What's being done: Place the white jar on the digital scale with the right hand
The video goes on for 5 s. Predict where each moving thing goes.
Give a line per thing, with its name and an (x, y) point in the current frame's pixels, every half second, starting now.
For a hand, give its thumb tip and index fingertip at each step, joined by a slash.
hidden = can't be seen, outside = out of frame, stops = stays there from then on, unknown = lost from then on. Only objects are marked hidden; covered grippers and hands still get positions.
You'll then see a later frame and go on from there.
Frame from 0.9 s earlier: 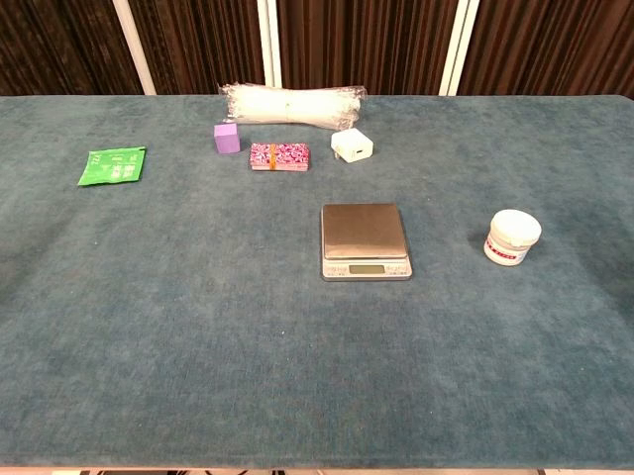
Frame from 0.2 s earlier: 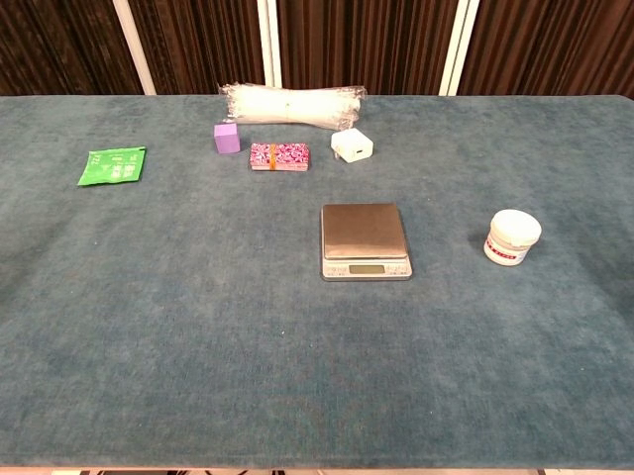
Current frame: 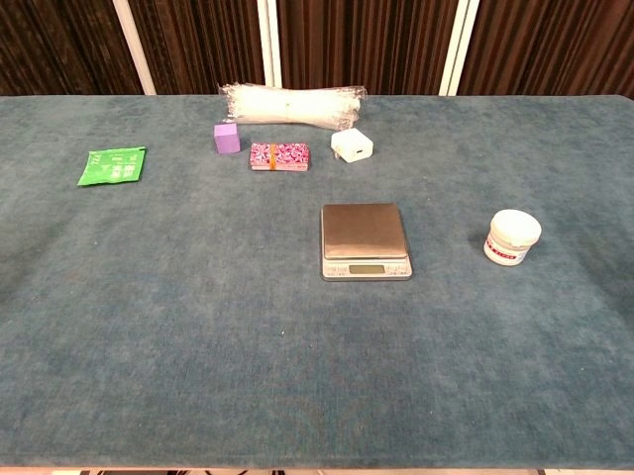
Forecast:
white jar with red label: (512, 237) (512, 237) (512, 237) (512, 238) (512, 238) (507, 238) (487, 220) (426, 193) (365, 210) (355, 213) (356, 213)
right robot hand: outside (632, 231)/(621, 132) (560, 227)/(499, 137) (524, 243)/(467, 170) (523, 250)/(479, 199) (518, 253)/(485, 216) (497, 234)/(468, 201) (436, 206)/(407, 172) (374, 223)/(347, 189) (374, 233)/(340, 193) (436, 196)/(390, 136)

